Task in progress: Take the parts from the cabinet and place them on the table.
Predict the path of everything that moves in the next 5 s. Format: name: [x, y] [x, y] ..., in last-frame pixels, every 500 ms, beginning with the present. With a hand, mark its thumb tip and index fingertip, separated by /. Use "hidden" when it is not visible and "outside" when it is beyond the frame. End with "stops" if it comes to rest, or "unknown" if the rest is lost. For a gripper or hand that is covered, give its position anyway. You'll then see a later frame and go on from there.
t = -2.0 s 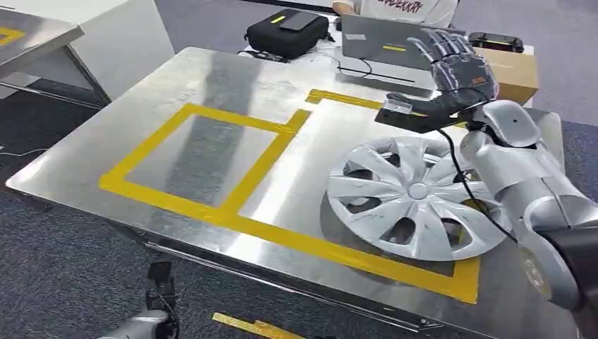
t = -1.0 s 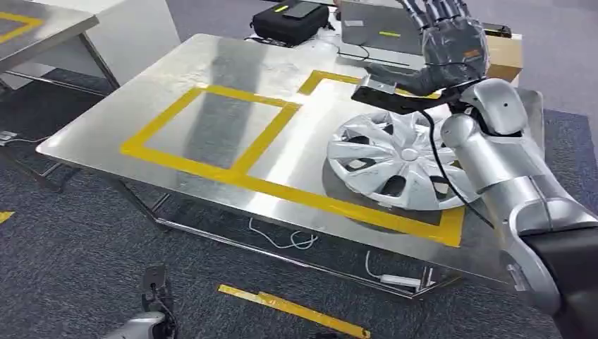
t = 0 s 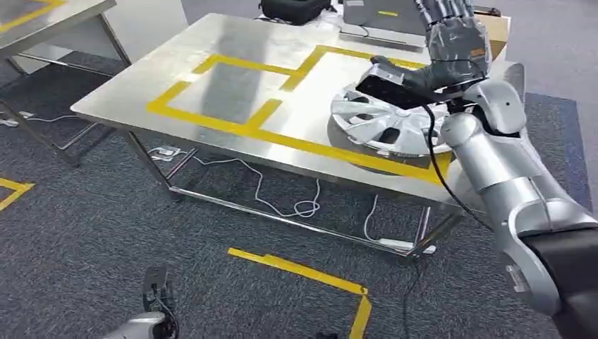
right robot hand: [372, 59]/[414, 0] [383, 58]/[428, 3] [419, 81]/[446, 26] [465, 127]/[473, 74] [508, 199]/[495, 153] [527, 266]/[508, 228] [529, 323]/[515, 297] outside outside outside outside

